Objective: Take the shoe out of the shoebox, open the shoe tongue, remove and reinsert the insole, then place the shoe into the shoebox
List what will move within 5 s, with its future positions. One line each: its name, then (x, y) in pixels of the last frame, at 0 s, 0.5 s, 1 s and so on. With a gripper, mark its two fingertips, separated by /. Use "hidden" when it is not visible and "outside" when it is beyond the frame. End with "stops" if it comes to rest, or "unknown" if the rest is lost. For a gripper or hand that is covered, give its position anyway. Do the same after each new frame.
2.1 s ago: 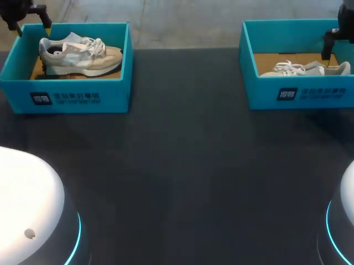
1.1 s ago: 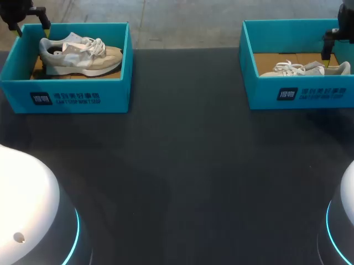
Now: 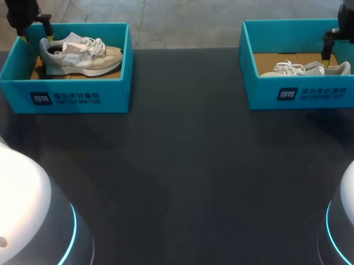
robot's left gripper: (49, 41)/(29, 41) (50, 44)/(30, 44) (52, 47)/(33, 47) (54, 50)/(35, 50) (55, 53)/(37, 53) (55, 55)/(37, 55) (55, 58)/(38, 58) (54, 59)/(39, 59) (50, 59)/(42, 59) (49, 60)/(44, 60) (47, 59)/(42, 59)

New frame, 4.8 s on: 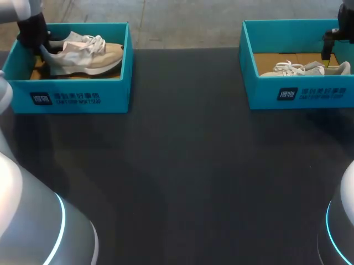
beige and white sneaker: (82, 56) (80, 53) (77, 42) (72, 32) (64, 28) (56, 40) (53, 56) (61, 74) (74, 99) (93, 124) (115, 142)
robot's left gripper: (48, 60)/(43, 60) (46, 56)/(41, 56) (43, 45)/(38, 45) (36, 34)/(30, 34) (24, 31)/(18, 31) (11, 47)/(5, 47) (6, 61)/outside (12, 80)/(5, 79) (21, 104)/(14, 103) (38, 122)/(31, 121) (62, 138)/(55, 137)

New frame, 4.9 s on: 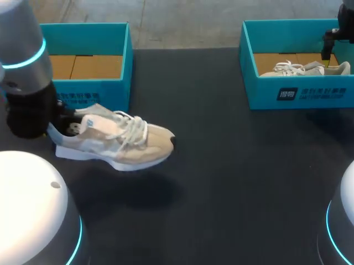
beige and white sneaker: (111, 139) (133, 154) (154, 167) (164, 172) (171, 176) (177, 178) (180, 179) stops
robot's left gripper: (57, 134)/(50, 133) (83, 152)/(76, 151) (99, 164)/(93, 163) (112, 170)/(106, 169) (121, 176)/(115, 176) (129, 179)/(122, 178) (132, 178)/(126, 178) (132, 178)/(126, 178) (140, 177)/(119, 176) (145, 170)/(115, 169) (134, 161)/(102, 163)

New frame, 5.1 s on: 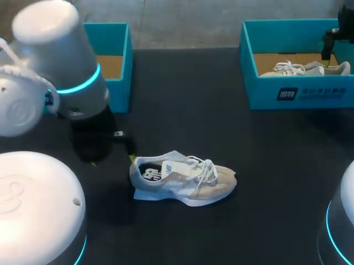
robot's left gripper: (130, 158)/(97, 161) (109, 147)/(76, 160) (99, 142)/(68, 164) (97, 139)/(67, 160) (100, 133)/(73, 157) (93, 132)/(77, 159) (92, 140)/(83, 164) (97, 146)/(89, 169) (97, 148)/(89, 171) (97, 147)/(89, 171) (94, 153)/(85, 176)

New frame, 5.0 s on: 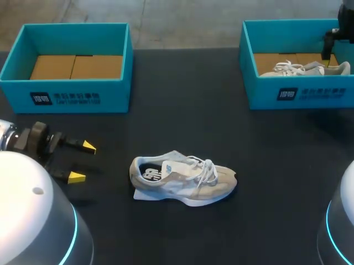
robot's left gripper: (94, 153)/(85, 176) (91, 161)/(81, 184) (92, 160)/(81, 183) (93, 160)/(83, 184) (98, 163)/(90, 187) (106, 166)/(100, 190) (115, 163)/(110, 187) (122, 160)/(118, 184) (127, 160)/(123, 184) (130, 160)/(126, 184) (132, 159)/(128, 182)

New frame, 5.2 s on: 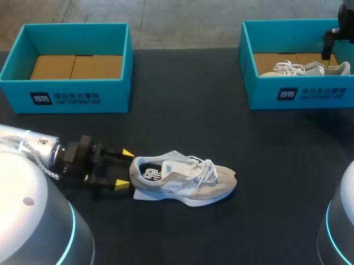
robot's left gripper: (133, 159)/(129, 182) (136, 163)/(131, 186) (137, 167)/(132, 190) (139, 167)/(135, 191) (142, 167)/(139, 190) (148, 168)/(145, 191) (154, 170)/(152, 193) (155, 171)/(154, 194) (157, 171)/(156, 195) stops

